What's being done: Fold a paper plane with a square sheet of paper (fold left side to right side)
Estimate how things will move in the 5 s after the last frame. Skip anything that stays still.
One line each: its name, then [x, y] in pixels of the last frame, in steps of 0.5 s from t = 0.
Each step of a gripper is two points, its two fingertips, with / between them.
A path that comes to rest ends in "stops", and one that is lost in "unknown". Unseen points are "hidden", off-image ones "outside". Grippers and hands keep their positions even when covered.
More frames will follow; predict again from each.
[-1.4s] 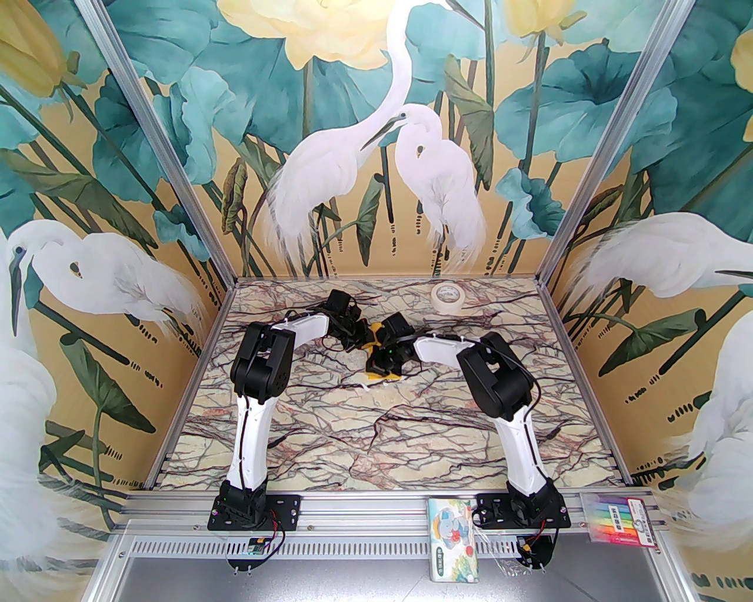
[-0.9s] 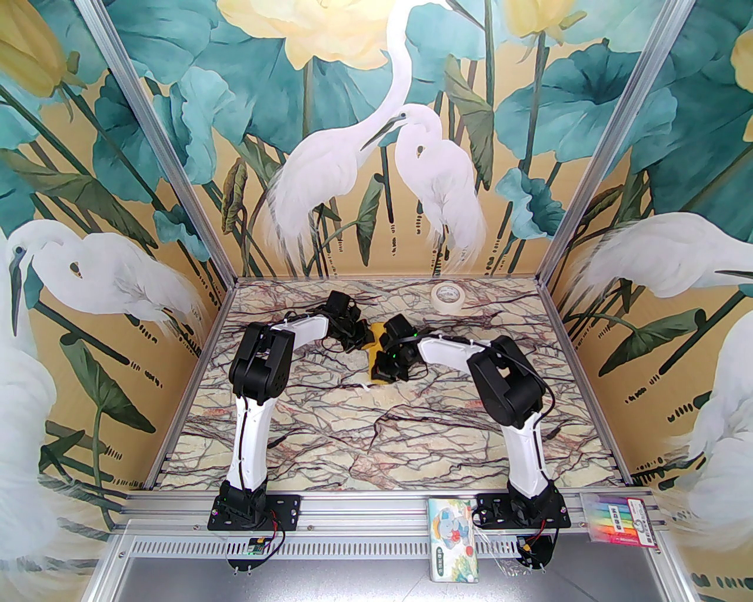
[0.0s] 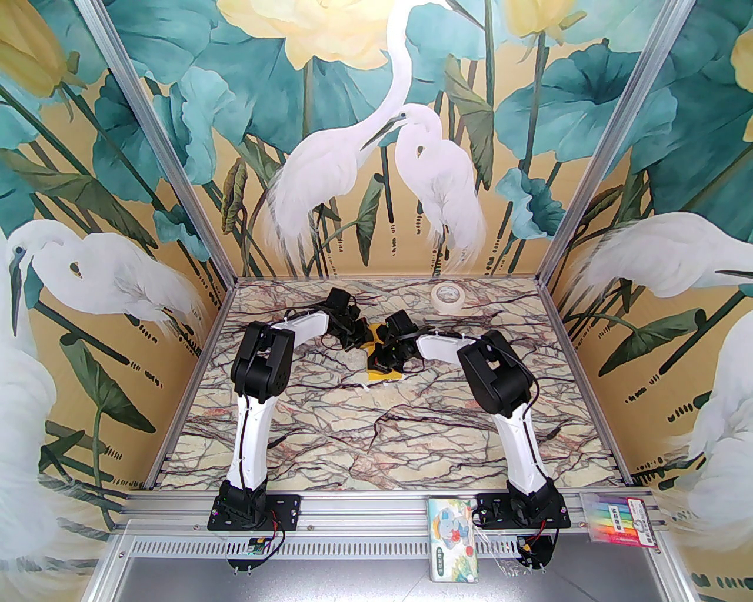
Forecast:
left gripper: [373, 339]/[365, 347] [371, 334]/[363, 342] [369, 328]/[361, 337] [367, 323]/[359, 333] [379, 339]/[370, 347] [378, 343]/[369, 350] [378, 343]/[369, 350] [375, 339]/[367, 346] [373, 336]/[366, 343] stops
right gripper: [367, 365]/[376, 373] [372, 360]/[381, 368] [376, 355]/[386, 363] [381, 350]/[391, 357] [400, 363]/[410, 372] [398, 365]/[409, 374] [394, 364]/[404, 372] [396, 364]/[407, 372] [394, 364]/[405, 371] stops

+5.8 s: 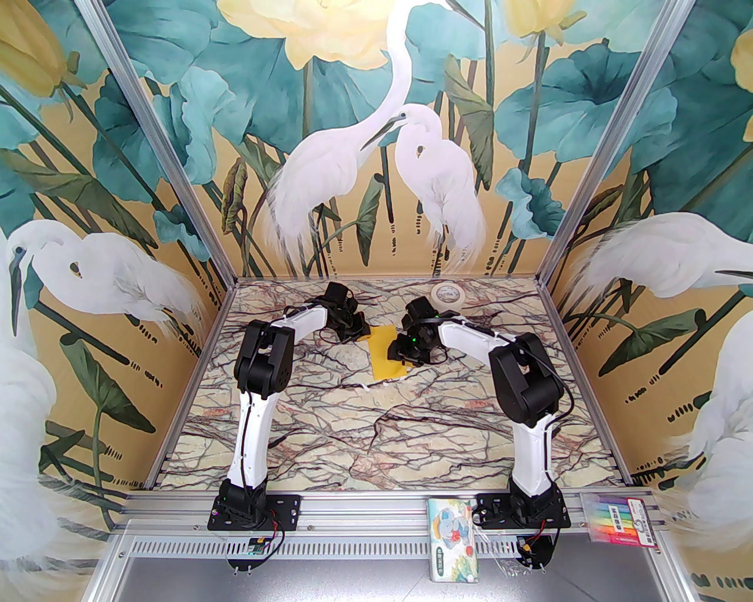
left gripper: [371, 332]/[365, 339] [372, 330]/[365, 340] [366, 348]/[359, 359] [374, 350]/[366, 361] stops

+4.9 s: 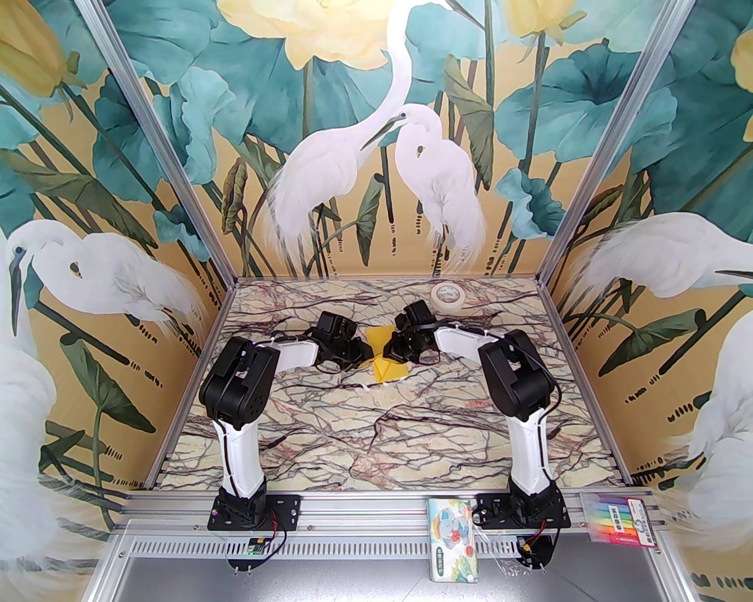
right gripper: [384, 354]/[393, 361] [381, 355]/[391, 362] [379, 361]/[389, 369] [377, 365]/[388, 374] [376, 368]/[387, 376] [376, 370]/[387, 377] [376, 373]/[386, 380] [375, 375]/[384, 382] [372, 380]/[383, 387] [381, 370]/[392, 377] [386, 361]/[395, 368]

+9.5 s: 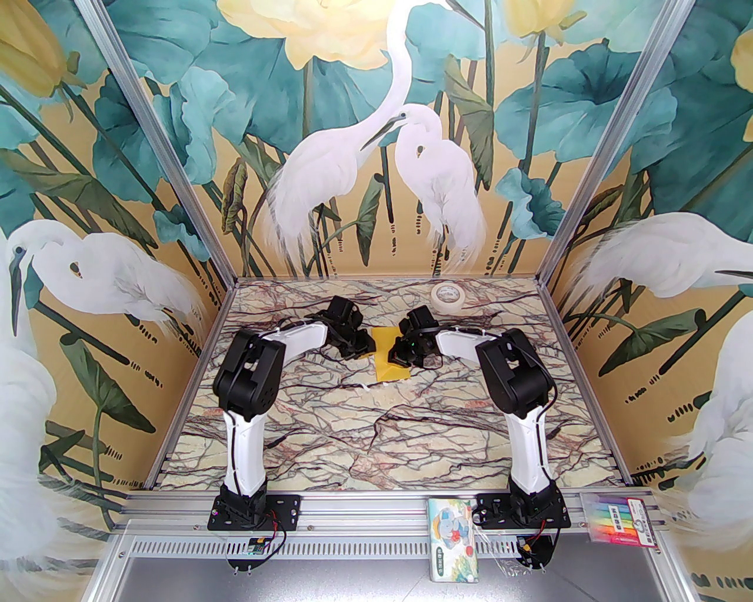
left gripper: [376, 348]/[369, 355] [380, 361]/[372, 369] [382, 369]/[374, 378] [382, 370]/[374, 380] [384, 370]/[374, 380] [384, 370]/[374, 380] [384, 369]/[375, 379] [388, 364]/[380, 372] [387, 365]/[379, 374] [382, 366]/[374, 376] [376, 363]/[367, 373]
right gripper: [388, 360]/[398, 366] [388, 360]/[398, 366] [388, 360]/[398, 367] [391, 360]/[400, 367] [406, 348]/[414, 356] [404, 342]/[413, 350] [394, 351]/[404, 359] stops

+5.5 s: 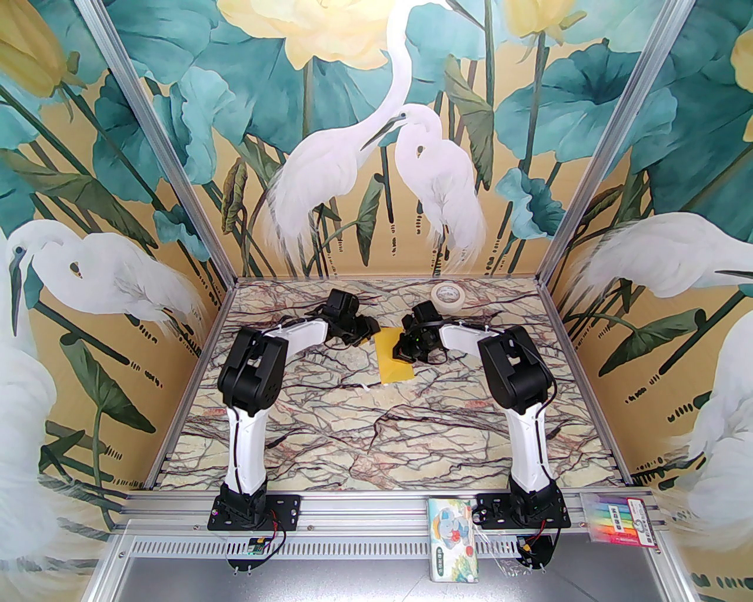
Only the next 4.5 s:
yellow paper sheet: [393, 354] [393, 354] [393, 354] hidden hidden hidden hidden [360, 356] stops
left gripper: [380, 329]/[367, 340] [384, 328]/[373, 337] [385, 346]/[378, 355] [374, 342]/[363, 354] [363, 339]/[349, 352] [356, 341]/[339, 354] [355, 350]/[338, 362] [353, 359]/[336, 369] [357, 362]/[338, 374] [362, 359]/[344, 373]
right gripper: [393, 355]/[401, 361] [392, 355]/[401, 361] [392, 355]/[401, 361] [399, 347]/[410, 353] [405, 339]/[418, 345] [404, 337]/[417, 343] [389, 343]/[400, 350] [375, 350]/[383, 357] [371, 355]/[380, 361] [371, 356]/[380, 362]

